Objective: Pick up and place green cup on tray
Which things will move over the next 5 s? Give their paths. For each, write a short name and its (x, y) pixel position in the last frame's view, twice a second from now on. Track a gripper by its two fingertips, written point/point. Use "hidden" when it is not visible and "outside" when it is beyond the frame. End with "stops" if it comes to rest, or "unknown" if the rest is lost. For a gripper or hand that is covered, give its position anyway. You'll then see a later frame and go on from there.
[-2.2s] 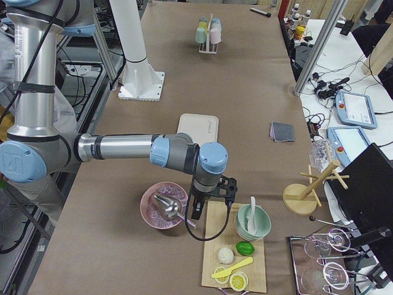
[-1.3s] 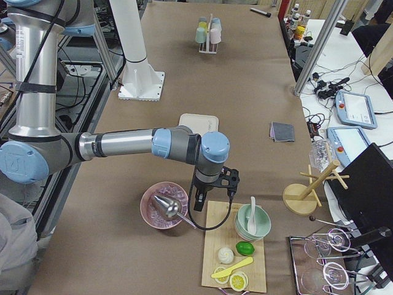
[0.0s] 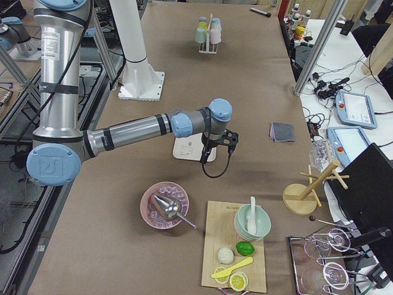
robot's left gripper: outside outside outside outside/(217, 5) (215, 6)/(215, 11) (213, 11)/(214, 16) (209, 12)/(210, 17) (206, 10)/(207, 14) (204, 14)/(205, 18) (201, 23)/(202, 29) (197, 30)/(197, 37)
robot's right gripper: (208, 147)/(203, 163) (206, 150)/(203, 166) (206, 150)/(202, 165) (203, 150)/(200, 164) (200, 151)/(198, 163) (198, 153)/(196, 163) (196, 156)/(194, 163) (195, 157)/(193, 164) (195, 159)/(193, 164) stops

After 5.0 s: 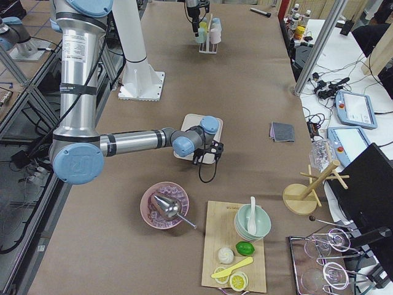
cream rectangular tray: (199, 138) (201, 137) (201, 133) (199, 127) (201, 119) (208, 106) (213, 94) (212, 83) (209, 74) (202, 74) (199, 77)
robot's left gripper: (197, 30)/(196, 38) (196, 33)/(191, 42) (192, 35)/(185, 44) (195, 34)/(185, 42) (192, 34)/(182, 39) (193, 38)/(183, 39) (193, 42)/(184, 40) (194, 40)/(185, 36) (195, 39)/(187, 35) (198, 40)/(191, 35) (201, 40)/(194, 35)
robot's right gripper: (195, 162)/(194, 163) (195, 159)/(195, 160) (195, 154)/(195, 154) (195, 147)/(195, 148) (197, 142)/(197, 143) (207, 128)/(207, 129) (215, 113)/(215, 114) (212, 101)/(212, 102) (208, 90)/(208, 91) (202, 89)/(202, 90) (198, 95)/(198, 95)

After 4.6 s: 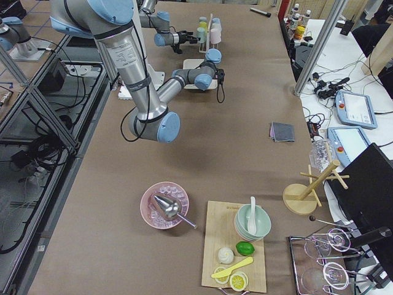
green cup: (201, 35) (201, 35) (201, 35) (201, 35) (201, 35) (201, 35) (201, 34) (202, 33) (202, 31) (202, 29) (202, 27)
robot's right gripper: (200, 90)/(200, 91) (197, 95)/(197, 96) (197, 96)/(197, 96) (198, 94)/(197, 98) (206, 89)/(204, 100) (219, 95)/(218, 108) (229, 99)/(228, 114) (235, 114)/(235, 129) (237, 139)/(237, 156) (232, 161)/(234, 180) (217, 173)/(221, 193)

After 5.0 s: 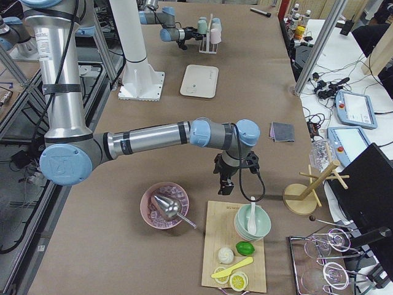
green cup: (202, 27) (202, 25) (201, 23) (201, 21) (202, 20) (202, 19) (203, 21) (204, 21) (206, 18) (207, 19) (207, 22)
robot's left gripper: (204, 37)/(199, 32) (204, 35)/(198, 30) (203, 32)/(197, 27) (203, 30)/(197, 26) (202, 30)/(196, 25) (203, 29)/(198, 25) (206, 30)/(200, 27) (207, 34)/(201, 33) (210, 28)/(203, 27) (211, 27)/(205, 27) (212, 30)/(206, 31)
robot's right gripper: (216, 174)/(220, 193) (208, 180)/(213, 200) (203, 187)/(206, 207) (204, 188)/(206, 209) (205, 188)/(206, 209) (205, 189)/(205, 210) stops

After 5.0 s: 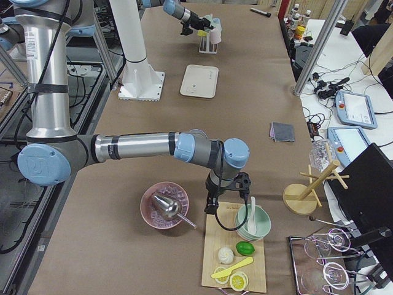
green cup: (208, 22) (208, 30) (209, 36) (208, 42) (206, 47) (204, 51) (204, 55) (204, 61) (204, 65) stops
robot's left gripper: (212, 30)/(206, 32) (213, 34)/(207, 38) (213, 38)/(207, 43) (211, 42)/(206, 49) (208, 46)/(202, 53) (207, 49)/(201, 57) (206, 54)/(200, 61) (207, 60)/(200, 67) (208, 65)/(201, 71) stops

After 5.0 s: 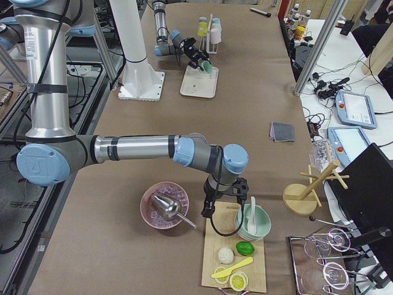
robot's left gripper: (209, 66)/(203, 72) (209, 66)/(203, 72) (210, 66)/(202, 72) (210, 65)/(203, 71) (213, 63)/(206, 69) (216, 61)/(209, 67) (216, 62)/(209, 68) (217, 62)/(209, 68) (215, 64)/(207, 70) (213, 66)/(205, 72) (213, 66)/(204, 73)

